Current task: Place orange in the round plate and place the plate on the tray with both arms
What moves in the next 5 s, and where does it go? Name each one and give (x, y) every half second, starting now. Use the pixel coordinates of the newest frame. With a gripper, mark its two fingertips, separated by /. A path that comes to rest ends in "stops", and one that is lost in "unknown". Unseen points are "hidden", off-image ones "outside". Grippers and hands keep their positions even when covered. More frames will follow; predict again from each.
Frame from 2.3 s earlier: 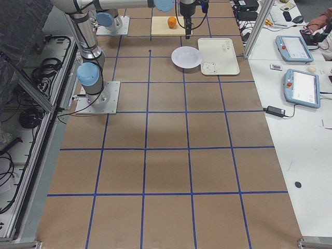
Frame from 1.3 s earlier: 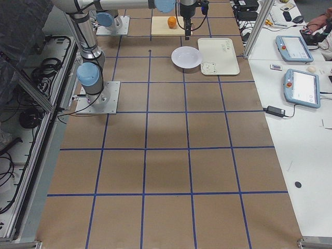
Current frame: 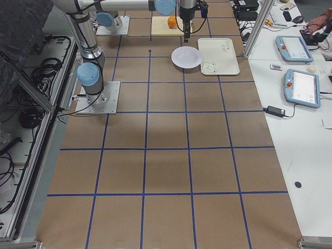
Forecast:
orange: (172, 22) (172, 22) (172, 22) (172, 22) (173, 23) (176, 27) (180, 32) (183, 40) (182, 54) (182, 56) (182, 57)
robot's left gripper: outside outside (173, 2)/(173, 9) (173, 14)/(172, 22) (173, 19)/(171, 25) (175, 18)/(174, 24) (183, 21)/(183, 26) (184, 38)/(187, 43) (183, 52)/(185, 57) (183, 47)/(186, 54) (184, 17)/(185, 24)
robot's right gripper: (185, 32)/(186, 42) (185, 31)/(186, 42) (185, 31)/(186, 42) (185, 31)/(186, 42) (185, 32)/(186, 43) (185, 33)/(185, 44) (184, 35)/(185, 46) (184, 35)/(185, 46) (184, 36)/(185, 47) (185, 38)/(185, 50) (187, 44)/(186, 58)

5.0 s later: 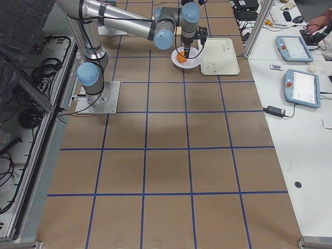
orange: (182, 57) hidden hidden (182, 57) (181, 56) (180, 54) (181, 52) (191, 46) (202, 44) (214, 47) (221, 49)
white round plate: (187, 57) (187, 57) (187, 57) (187, 57) (187, 57) (186, 55) (187, 53) (197, 48) (205, 45) (212, 48) (216, 49)
robot's left gripper: (184, 20)/(185, 27) outside/(176, 6) outside outside stops
robot's right gripper: (187, 43)/(186, 56) (187, 54)/(185, 68) (185, 57)/(183, 69) (184, 57)/(183, 70) (184, 57)/(183, 65) (183, 60)/(183, 62) (182, 59)/(182, 60) (187, 52)/(187, 53) (206, 52)/(205, 53) (214, 54)/(213, 56) (213, 56)/(213, 57)

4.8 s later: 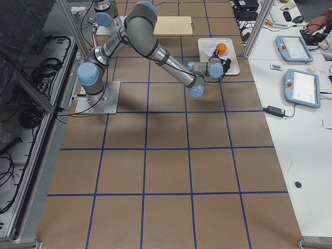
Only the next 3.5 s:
orange: (221, 49) (221, 50) (222, 52) (219, 53) (216, 55) stops
white round plate: (216, 49) (216, 51) (216, 52) (216, 54) stops
robot's right gripper: (214, 55)/(214, 56) (212, 58)/(212, 59) (214, 56)/(213, 59) (219, 53)/(214, 65) (216, 51)/(210, 64) (202, 38)/(198, 49) (185, 30)/(184, 40) (186, 30)/(186, 40)

